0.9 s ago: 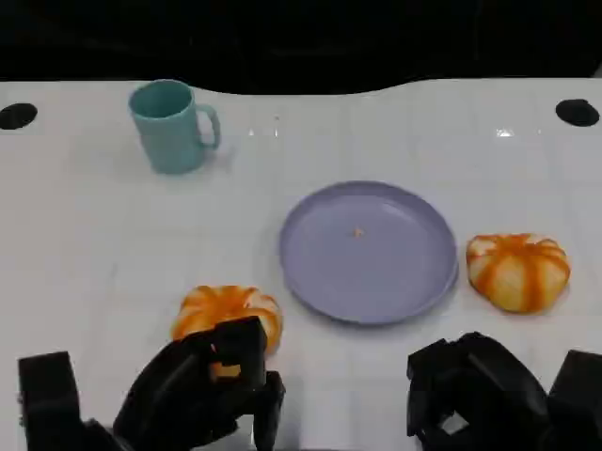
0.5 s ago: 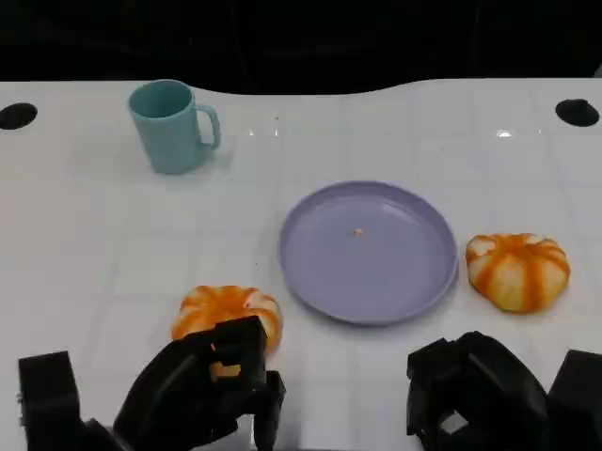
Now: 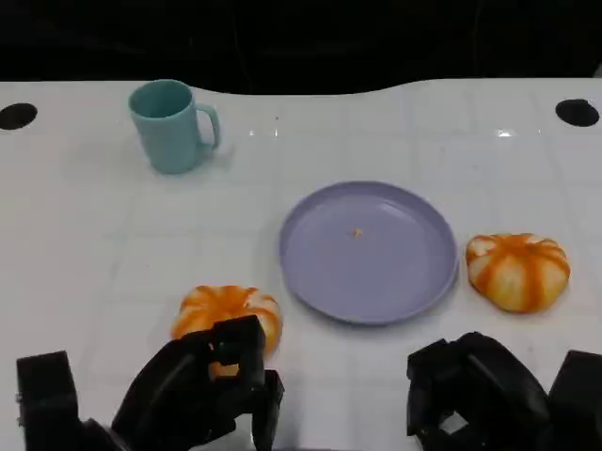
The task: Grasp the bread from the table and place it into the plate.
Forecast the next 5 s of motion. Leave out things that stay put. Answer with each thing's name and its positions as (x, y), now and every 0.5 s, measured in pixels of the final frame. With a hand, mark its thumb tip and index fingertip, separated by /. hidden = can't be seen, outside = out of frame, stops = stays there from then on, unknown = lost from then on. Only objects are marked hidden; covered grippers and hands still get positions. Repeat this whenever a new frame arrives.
orange striped bread roll: (227, 329) (227, 329) (227, 329) (227, 329) (227, 329) (227, 329) (227, 329) (225, 317) (222, 302) (221, 282) (256, 241)
left black robot hand: (262, 445)/(253, 385) (264, 429)/(257, 363) (265, 375)/(280, 287) (255, 381)/(274, 258) (242, 381)/(272, 251) (231, 386)/(267, 269) (220, 384)/(260, 291) (224, 364)/(257, 289) (231, 342)/(255, 281) (240, 316)/(255, 267) (272, 280)/(285, 227)

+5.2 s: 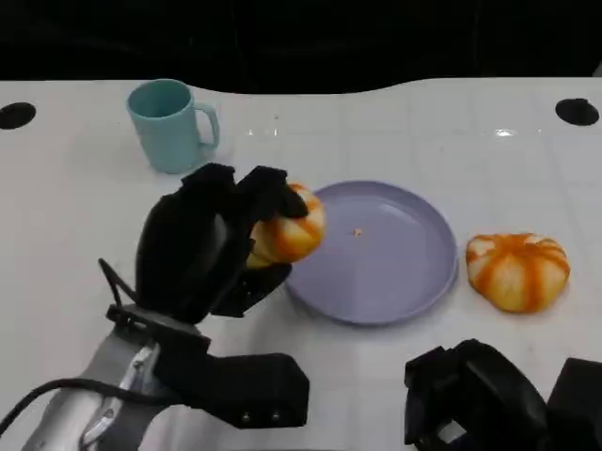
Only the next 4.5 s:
orange striped bread roll: (276, 226) (330, 220) (342, 233) (350, 249) (345, 270) stops
left black robot hand: (290, 268)/(304, 212) (343, 258)/(359, 207) (348, 272)/(378, 204) (353, 285)/(391, 201) (357, 290)/(383, 197) (351, 304)/(365, 220) (313, 325)/(330, 294) (282, 399)/(277, 356) (272, 426)/(260, 371) (267, 439)/(255, 375)

